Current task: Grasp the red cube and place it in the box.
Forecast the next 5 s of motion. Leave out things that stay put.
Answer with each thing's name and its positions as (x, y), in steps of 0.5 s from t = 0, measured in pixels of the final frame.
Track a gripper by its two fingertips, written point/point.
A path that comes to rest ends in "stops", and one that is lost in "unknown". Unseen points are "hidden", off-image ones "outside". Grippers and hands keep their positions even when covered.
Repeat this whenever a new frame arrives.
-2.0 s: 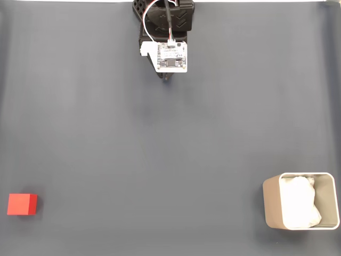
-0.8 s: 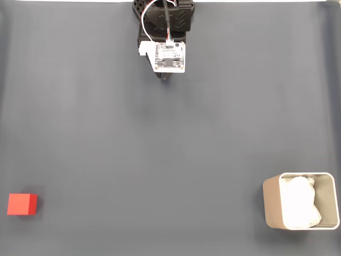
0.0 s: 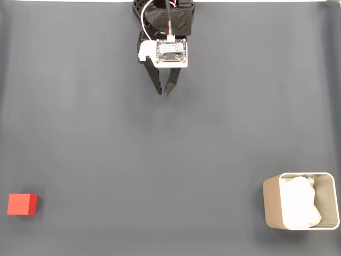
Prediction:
black robot gripper: (160, 94)/(166, 95) (161, 106)/(167, 106) (163, 108)/(169, 108) (138, 117)/(144, 119) (106, 128)/(112, 131) (74, 140)/(87, 149) (43, 152)/(67, 170) (15, 165)/(47, 190) (3, 182)/(30, 207) (1, 189)/(31, 214) (5, 193)/(37, 219)

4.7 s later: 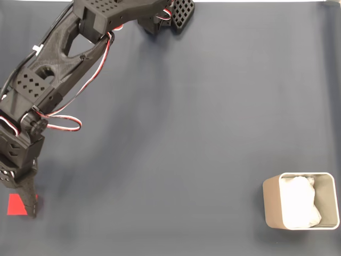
red cube: (22, 204) (23, 205) (24, 206) (25, 207) (29, 212) (31, 214) (37, 214) (37, 215) (36, 215) (38, 209) (78, 202)
black robot gripper: (2, 191)/(33, 217) (7, 194)/(40, 220) (11, 197)/(46, 224) (16, 200)/(53, 227) (20, 203)/(59, 230) (23, 204)/(64, 230) (27, 206)/(70, 231) (27, 207)/(63, 226) (27, 208)/(52, 220) (29, 203)/(54, 216) (68, 199)/(95, 208)

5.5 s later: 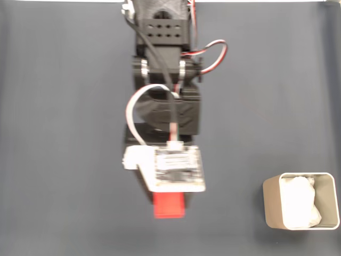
red cube: (169, 203) (249, 199) (280, 199) (311, 198) (321, 197) (316, 197) (315, 198) (313, 201) (307, 203) (296, 204) (290, 204)
black robot gripper: (153, 204)/(186, 207) (231, 205)/(265, 194) (262, 206)/(293, 191) (294, 207)/(322, 188) (304, 206)/(331, 187) (300, 206)/(326, 187) (300, 207)/(328, 186) (302, 209)/(333, 185) (304, 210)/(336, 184) (304, 212)/(337, 184) (302, 214)/(331, 189)

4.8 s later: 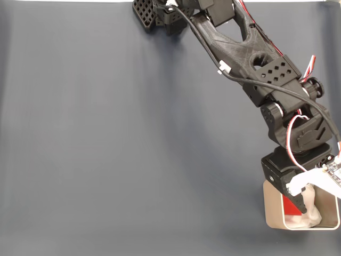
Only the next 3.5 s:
black robot gripper: (305, 213)/(338, 183) (297, 216)/(320, 198) (289, 219)/(301, 213) (237, 202)/(245, 202) (177, 156)/(185, 157) (161, 111)/(167, 111) (161, 93)/(166, 94) (161, 77)/(166, 79)

